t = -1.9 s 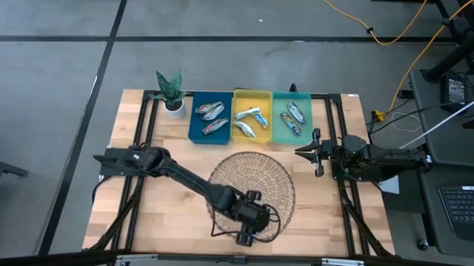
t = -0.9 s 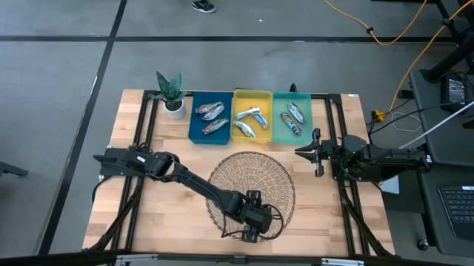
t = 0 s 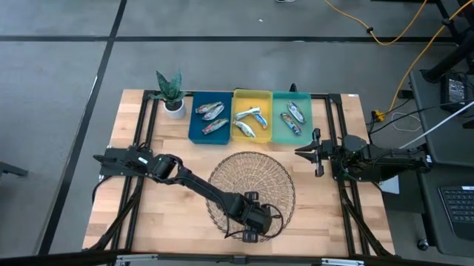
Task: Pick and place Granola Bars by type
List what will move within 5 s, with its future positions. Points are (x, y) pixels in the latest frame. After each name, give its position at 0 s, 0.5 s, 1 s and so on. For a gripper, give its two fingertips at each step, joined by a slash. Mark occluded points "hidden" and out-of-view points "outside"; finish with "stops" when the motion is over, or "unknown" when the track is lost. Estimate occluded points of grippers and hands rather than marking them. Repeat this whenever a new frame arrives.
blue and silver granola bar: hidden hidden hidden hidden hidden hidden hidden hidden (217, 89) (213, 99) (204, 113)
robot's left gripper: (259, 215)/(259, 225) (258, 220)/(258, 224) (261, 219)/(261, 222) (259, 213)/(259, 215) (265, 196)/(265, 199) (268, 163)/(268, 165) (260, 129)/(261, 131) (235, 94)/(236, 97) (216, 79)/(217, 81) (211, 88)/(212, 90) (209, 105)/(210, 107)

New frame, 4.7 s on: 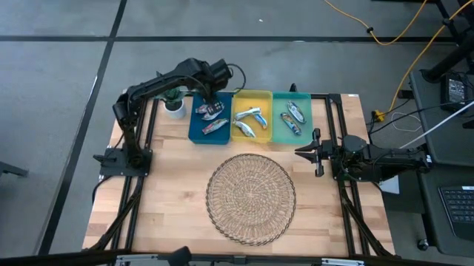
blue and silver granola bar: (210, 105) (201, 117) (199, 125) stops
robot's left gripper: (210, 96)/(211, 98) (206, 111)/(207, 113) (202, 121)/(203, 123) (203, 120)/(204, 123) (202, 120)/(205, 125) (207, 117)/(211, 122) (207, 112)/(209, 118) (174, 115)/(173, 121) (172, 128)/(171, 133) (189, 146)/(188, 149) (189, 153)/(189, 153)

